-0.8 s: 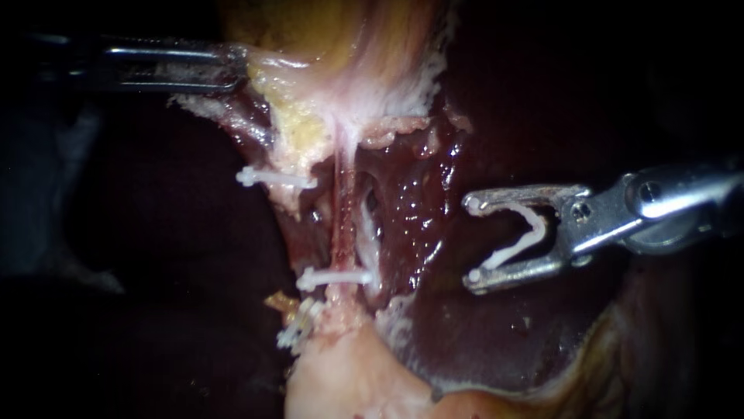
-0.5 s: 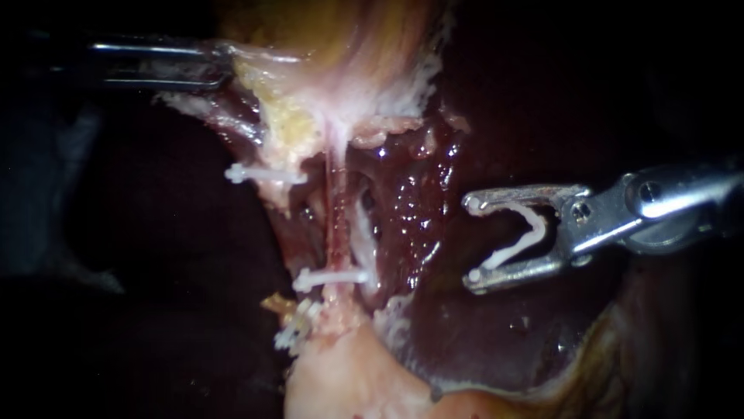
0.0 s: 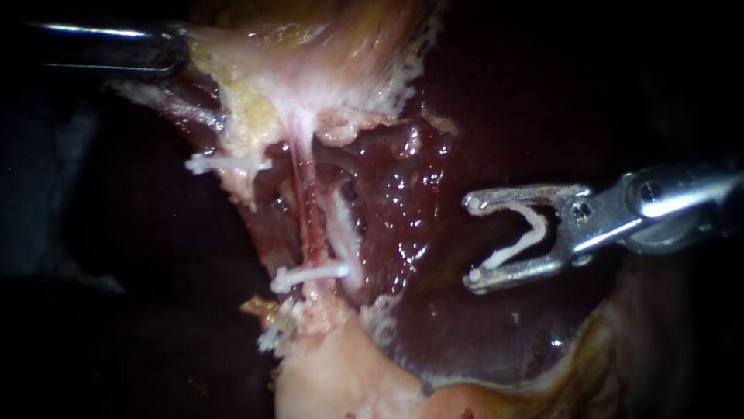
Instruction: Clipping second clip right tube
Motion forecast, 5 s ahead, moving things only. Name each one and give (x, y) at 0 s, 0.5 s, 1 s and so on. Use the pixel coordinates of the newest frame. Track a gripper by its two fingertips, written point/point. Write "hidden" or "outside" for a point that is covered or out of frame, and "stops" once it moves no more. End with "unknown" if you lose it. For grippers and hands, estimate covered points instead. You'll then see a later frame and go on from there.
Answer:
white surgical clip: (511, 235) (465, 245) (420, 244) (391, 241) (356, 246) (326, 251) (309, 258) (303, 275) (299, 291) (294, 300) (291, 289)
right gripper: (466, 203)/(467, 283) (422, 216)/(418, 291) (383, 217)/(372, 287) (356, 216)/(343, 286) (325, 222)/(306, 291) (295, 228)/(279, 293) (278, 235)/(262, 299) (265, 254)/(261, 317) (257, 269)/(255, 335) (251, 280)/(248, 338) (244, 280)/(244, 298)

